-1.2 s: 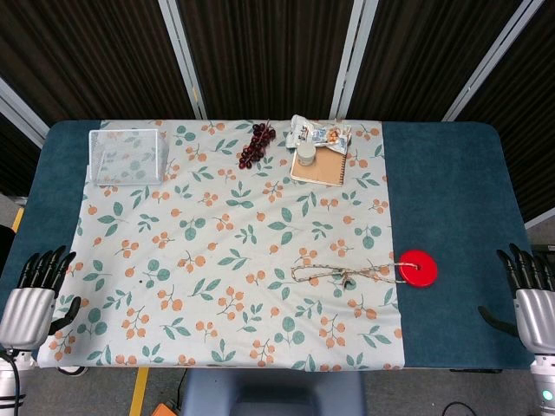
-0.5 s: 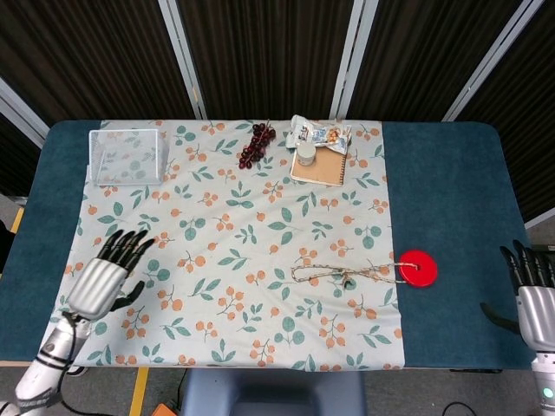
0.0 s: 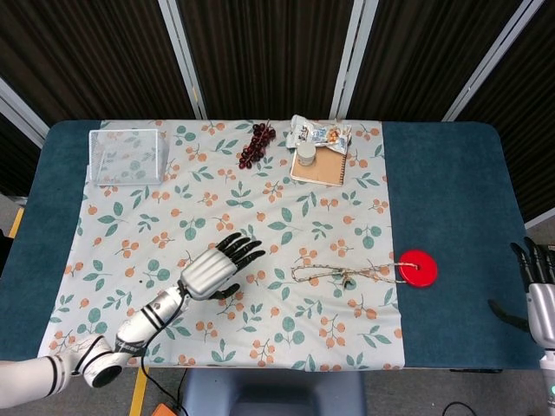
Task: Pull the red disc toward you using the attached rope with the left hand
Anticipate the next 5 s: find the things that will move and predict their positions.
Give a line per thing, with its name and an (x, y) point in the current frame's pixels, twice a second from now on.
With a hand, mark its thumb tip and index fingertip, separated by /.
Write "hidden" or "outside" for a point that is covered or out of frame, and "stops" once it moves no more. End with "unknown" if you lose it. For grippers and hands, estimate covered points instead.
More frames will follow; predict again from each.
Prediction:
red disc: (418, 268) (418, 268) (418, 268) (418, 268) (414, 268) (402, 271) (392, 273) (346, 271) (246, 265) (130, 255) (123, 255)
knotted rope loop: (350, 273) (350, 273) (350, 273) (350, 273) (347, 275) (339, 278) (328, 279) (280, 267) (179, 250) (68, 236) (83, 238)
left robot hand: (238, 286)/(265, 252) (273, 290)/(301, 261) (280, 292)/(307, 267) (278, 291)/(298, 275) (273, 290)/(289, 279) (272, 288)/(281, 282) (267, 284)/(271, 280) (216, 264)/(219, 258) (170, 248)/(174, 241) outside (61, 214)/(59, 205)
right robot hand: (489, 301)/(511, 244) (499, 303)/(525, 248) (503, 302)/(530, 247) (503, 301)/(531, 246) (501, 301)/(527, 247) (501, 302)/(527, 247) (502, 302)/(529, 247) (494, 299)/(519, 244) (484, 295)/(505, 239) (479, 293)/(498, 237) (479, 295)/(498, 238)

